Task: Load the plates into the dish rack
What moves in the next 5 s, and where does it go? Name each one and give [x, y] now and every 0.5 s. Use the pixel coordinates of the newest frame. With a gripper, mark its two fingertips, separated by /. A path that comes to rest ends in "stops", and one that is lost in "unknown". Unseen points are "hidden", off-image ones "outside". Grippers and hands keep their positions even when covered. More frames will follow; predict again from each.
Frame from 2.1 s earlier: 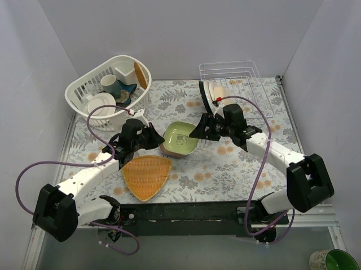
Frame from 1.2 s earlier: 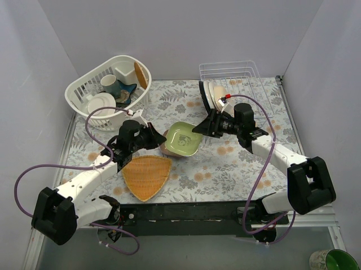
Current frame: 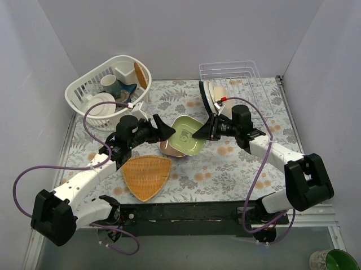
green square plate: [188, 136] [204, 107] [215, 88] hidden [239, 91] [235, 93] [234, 93] hidden hidden hidden hidden
robot's left gripper: [163, 132]/[175, 130] [159, 128]/[175, 125] [156, 118]/[172, 116] [157, 120]/[173, 118] [156, 121]/[173, 119] [153, 122]/[170, 120] [150, 122]/[167, 119] stops
robot's right gripper: [193, 135]/[194, 135] [200, 113]/[202, 113] [250, 82]/[255, 83] [251, 91]/[255, 91] [246, 94]/[249, 94] [239, 91]/[241, 90] [238, 90]/[240, 89] [237, 95]/[240, 94] [237, 96]/[240, 95] [234, 98]/[241, 96] [230, 98]/[240, 94]

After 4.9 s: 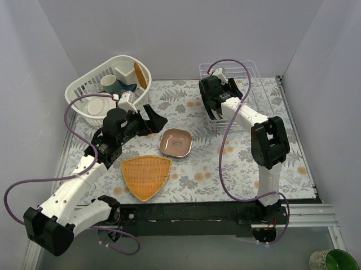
robot's left gripper: [149, 122]/[166, 119] [150, 123]/[167, 120] [150, 123]/[167, 120] [149, 123]/[166, 120] [150, 132]/[166, 128] [157, 143]/[170, 141] [154, 144]/[165, 143] [155, 147]/[162, 146] [156, 146]/[161, 145] [159, 145]/[160, 145] [160, 142]/[161, 142]
robot's right gripper: [232, 98]/[241, 95] [227, 97]/[238, 94] [221, 95]/[233, 92] [217, 91]/[230, 89] [222, 100]/[237, 98] [222, 109]/[236, 107] [221, 110]/[235, 108] [221, 111]/[235, 108] [220, 113]/[234, 111] stops

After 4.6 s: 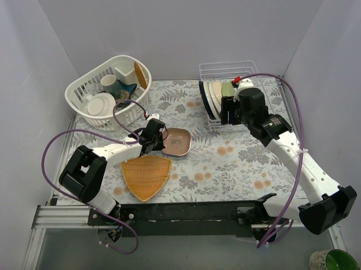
brown square plate: [175, 142] [178, 138] [180, 135] [181, 133] [188, 145] [191, 145] [194, 147] [197, 150] [199, 151] [201, 147] [206, 135]
purple square plate: hidden hidden [180, 135] [181, 135] [188, 146] [191, 148] [194, 149] [197, 153] [199, 156] stops
robot's left gripper: [159, 145]/[160, 145] [161, 140]/[162, 140] [162, 136]/[163, 136] [163, 136]/[164, 136] [169, 146]/[171, 146] [173, 147]/[175, 147] [175, 147]/[176, 147] [177, 148]/[178, 148] [181, 153]/[183, 153] [178, 151]/[189, 150] [179, 131]/[196, 129]
robot's right gripper: [220, 114]/[234, 112] [219, 114]/[233, 112] [210, 124]/[224, 122] [200, 136]/[212, 135] [200, 136]/[211, 135] [203, 140]/[210, 140] [206, 142]/[208, 142] [210, 141]/[210, 141] [215, 148]/[215, 148] [216, 150]/[216, 150] [219, 138]/[219, 138]

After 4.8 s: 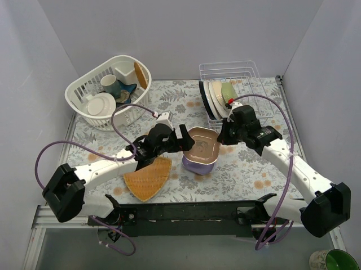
brown square plate: [202, 145] [215, 113] [227, 81] [239, 76] [249, 78] [254, 79] [255, 78] [259, 61] [264, 36] [259, 39] [247, 61]
robot's left gripper: [176, 143]/[194, 141] [177, 122]/[194, 119] [170, 125]/[189, 123] [167, 128]/[185, 126] [163, 129]/[182, 127] [162, 132]/[181, 130] [162, 133]/[181, 130] [163, 133]/[182, 131] stops
robot's right gripper: [218, 139]/[218, 139] [226, 135]/[226, 135] [248, 77]/[248, 77] [251, 72]/[251, 72] [250, 67]/[250, 67] [258, 72]/[258, 72] [256, 67]/[256, 67] [263, 57]/[263, 57] [278, 38]/[278, 38] [249, 30]/[249, 30] [254, 73]/[254, 73]

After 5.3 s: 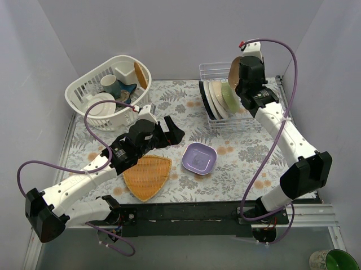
brown square plate: [239, 74] [258, 74] [258, 80] [255, 84] [244, 82] [222, 91] [210, 101] [207, 106] [203, 110] [199, 115] [196, 116]
robot's left gripper: [165, 135]/[183, 132] [165, 136]/[184, 132] [165, 136]/[184, 132] [165, 136]/[183, 132] [167, 133]/[186, 130] [170, 124]/[189, 121] [167, 124]/[185, 121] [163, 122]/[183, 118] [171, 117]/[188, 116] [182, 124]/[194, 124] [183, 123]/[186, 123]
robot's right gripper: [261, 70]/[261, 70] [271, 71]/[271, 71] [265, 76]/[265, 76] [261, 79]/[261, 79] [263, 68]/[263, 68] [247, 78]/[247, 78] [222, 96]/[222, 96] [222, 98]/[222, 98] [221, 103]/[221, 103] [214, 104]/[214, 104] [209, 105]/[214, 104]

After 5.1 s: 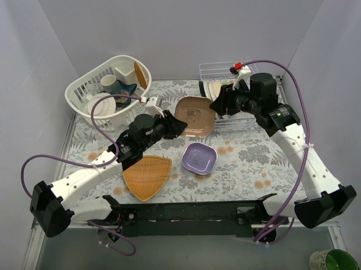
brown square plate: [195, 116] [181, 114] [183, 120] [189, 120] [196, 117] [205, 116] [204, 119] [211, 113] [236, 67] [239, 71] [241, 77]
robot's left gripper: [183, 123]/[186, 123] [173, 121]/[176, 121] [174, 127]/[176, 127] [180, 124]/[181, 125] [186, 119]/[188, 120] [195, 117]/[197, 119] [192, 109]/[202, 115] [185, 92]/[196, 99] [171, 102]/[186, 107] [168, 109]/[183, 113] [168, 115]/[183, 118]
robot's right gripper: [210, 105]/[218, 102] [213, 102]/[224, 98] [209, 105]/[217, 100] [208, 109]/[215, 102] [208, 111]/[213, 104] [209, 109]/[212, 107] [209, 110]/[210, 108] [217, 105]/[220, 104] [249, 63]/[254, 63] [261, 69]/[265, 69] [256, 71]/[260, 71]

